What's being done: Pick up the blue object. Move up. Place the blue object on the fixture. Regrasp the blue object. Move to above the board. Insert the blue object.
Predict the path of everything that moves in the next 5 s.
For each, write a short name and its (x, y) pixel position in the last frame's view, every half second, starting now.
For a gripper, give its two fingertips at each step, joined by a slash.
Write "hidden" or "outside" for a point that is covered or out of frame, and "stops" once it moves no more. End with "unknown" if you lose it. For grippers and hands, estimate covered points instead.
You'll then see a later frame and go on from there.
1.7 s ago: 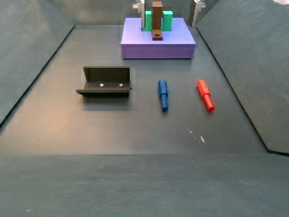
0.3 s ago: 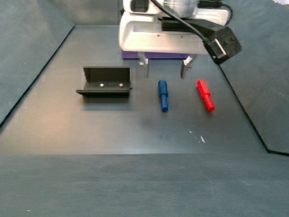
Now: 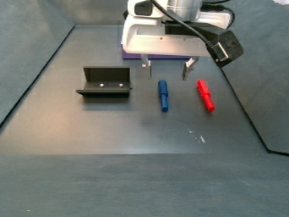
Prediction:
blue peg: (163, 95) (163, 95) (163, 95) (163, 95) (166, 96) (169, 97) (170, 98) (170, 96) (170, 89) (166, 80) (145, 75)
gripper: (148, 76)/(181, 78) (148, 82)/(179, 84) (149, 85)/(179, 86) (150, 86)/(179, 87) (150, 87)/(180, 88) (158, 88)/(171, 88) (161, 90)/(175, 90) (160, 89)/(173, 89) (160, 75)/(175, 75) (157, 72)/(171, 72) (138, 68)/(152, 70)

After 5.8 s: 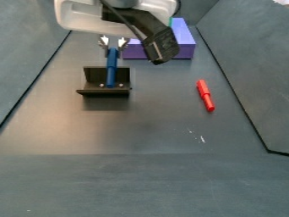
blue peg: (112, 67) (105, 65) (98, 64) (100, 64) (104, 68) stops
gripper: (103, 53)/(119, 56) (93, 45)/(109, 47) (86, 46)/(102, 46) (88, 46)/(104, 47) (93, 52)/(108, 53) (89, 56)/(115, 58) (83, 41)/(116, 47) (54, 10)/(93, 19) (41, 4)/(85, 12) (45, 7)/(89, 12) (55, 2)/(95, 6)

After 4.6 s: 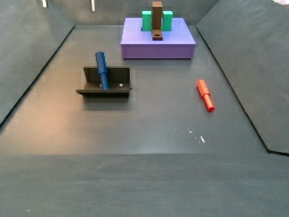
blue peg: (102, 70) (102, 70) (102, 70) (102, 70) (102, 70) (102, 70) (102, 70) (101, 70) (99, 69) (100, 69) (97, 62)
gripper: (45, 5)/(89, 9) (60, 4)/(99, 8) (76, 31)/(111, 34) (82, 41)/(115, 41) (84, 52)/(117, 48) (82, 58)/(114, 55) (82, 62)/(114, 60) (88, 63)/(108, 61) (89, 61)/(104, 60) stops

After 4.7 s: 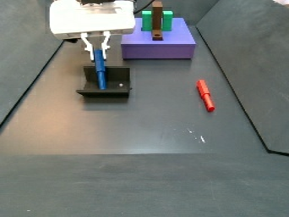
blue peg: (100, 68) (95, 58) hidden hidden hidden hidden hidden hidden hidden (155, 1) (156, 2)
gripper: (91, 61)/(105, 59) (84, 44)/(100, 43) outside outside outside outside outside outside outside outside outside

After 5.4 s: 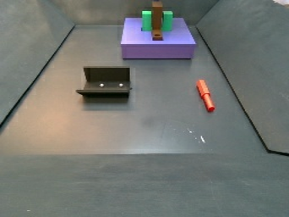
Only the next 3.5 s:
blue peg: (156, 4) (156, 6) (155, 9) (154, 10) stops
gripper: outside outside (148, 3)/(157, 3) (147, 3)/(157, 3) (147, 4)/(157, 3) (147, 5)/(157, 4) (147, 2)/(157, 1) (147, 5)/(157, 4)

